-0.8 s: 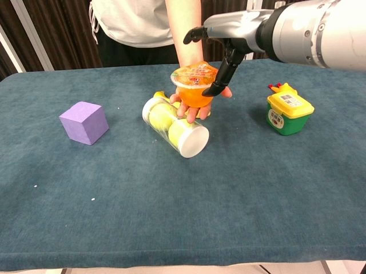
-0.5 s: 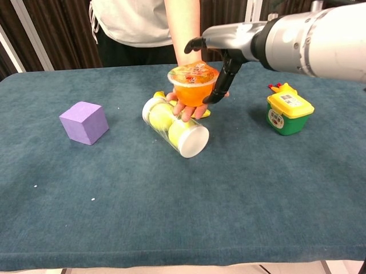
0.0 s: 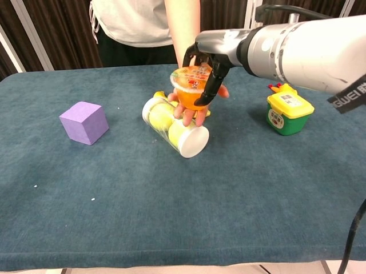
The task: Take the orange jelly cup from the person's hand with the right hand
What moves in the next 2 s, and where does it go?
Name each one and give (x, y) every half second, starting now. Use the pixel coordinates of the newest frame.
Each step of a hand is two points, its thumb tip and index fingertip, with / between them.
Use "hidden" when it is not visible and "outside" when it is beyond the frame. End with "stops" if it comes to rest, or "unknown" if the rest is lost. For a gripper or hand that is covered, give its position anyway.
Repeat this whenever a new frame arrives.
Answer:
orange jelly cup: (193, 86) (205, 50) (269, 114) (321, 165) (323, 165)
hand (human) on the left: (226, 95)/(198, 124) (233, 84)/(199, 101) (233, 77)/(200, 96) (234, 71)/(202, 91) (239, 68)/(209, 88)
right hand (five-fingered robot): (196, 103)/(185, 68) (205, 68)/(193, 26) (269, 139)/(244, 89) (321, 196)/(285, 140) outside

